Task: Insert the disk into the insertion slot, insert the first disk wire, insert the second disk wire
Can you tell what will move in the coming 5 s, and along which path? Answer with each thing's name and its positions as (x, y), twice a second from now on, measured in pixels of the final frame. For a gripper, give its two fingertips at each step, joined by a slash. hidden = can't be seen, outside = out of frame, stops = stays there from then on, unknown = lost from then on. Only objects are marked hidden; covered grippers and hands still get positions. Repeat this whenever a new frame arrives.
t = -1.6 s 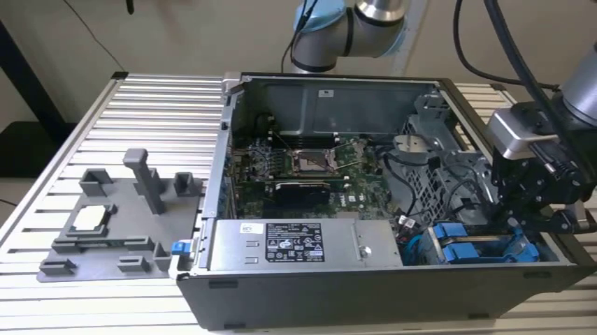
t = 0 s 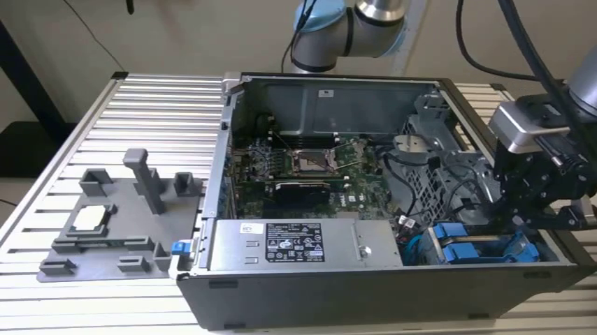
gripper: (498, 214)/(506, 225) (504, 208)/(512, 219) (509, 202)/(517, 213) (513, 197)/(522, 209) (513, 197)/(522, 209) (511, 194)/(519, 206) (504, 184)/(512, 195) (497, 175)/(505, 185) (492, 167)/(499, 177) (488, 161)/(495, 171) (486, 160)/(493, 169)

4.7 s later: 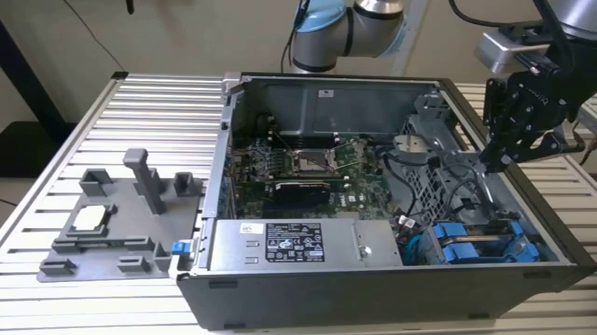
gripper: (487, 160)/(494, 170) (485, 160)/(492, 169) (481, 160)/(488, 169) (475, 159)/(482, 168) (469, 158)/(475, 167) (461, 157)/(467, 166) (456, 155)/(462, 164) (452, 153)/(458, 162) (448, 154)/(454, 162) (446, 154)/(453, 162) (443, 154)/(450, 162)

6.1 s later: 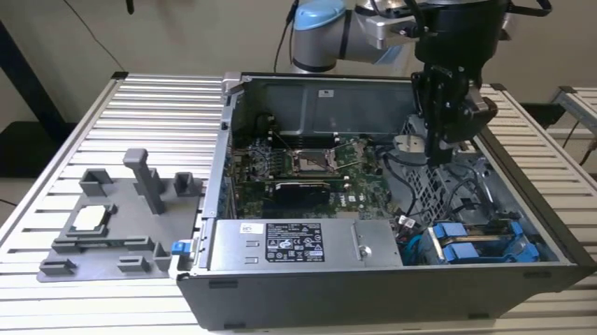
gripper: (434, 156)/(441, 162) (430, 154)/(436, 160) (427, 152)/(434, 158) (429, 154)/(437, 160) (429, 156)/(437, 162) (429, 157)/(436, 163) (428, 159)/(436, 164) (428, 159)/(435, 164) (430, 161)/(433, 163) (431, 162)/(434, 165) (434, 169)/(437, 172)

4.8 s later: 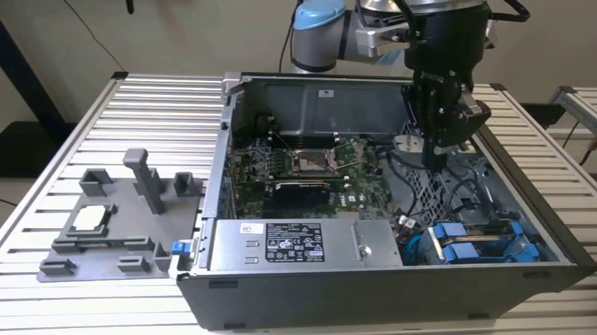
black disk cable connector: (433, 168) (436, 175) (441, 182) (447, 187) (454, 192) (460, 198) (467, 203) (475, 207) (479, 208) stops
gripper: (433, 166)/(436, 169) (437, 174)/(440, 176) (442, 181)/(446, 183) (448, 187)/(452, 190) (455, 193)/(458, 195) (462, 197)/(466, 200) (470, 201)/(474, 204) (479, 205)/(483, 208) (488, 209)/(492, 212) (495, 212)/(499, 215) (495, 211)/(500, 215)

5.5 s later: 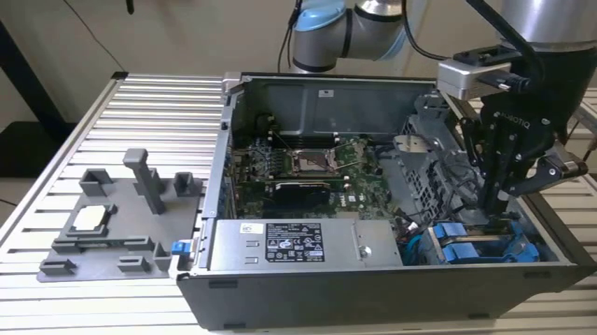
black disk cable connector: (485, 208) (481, 207) (477, 205) stops

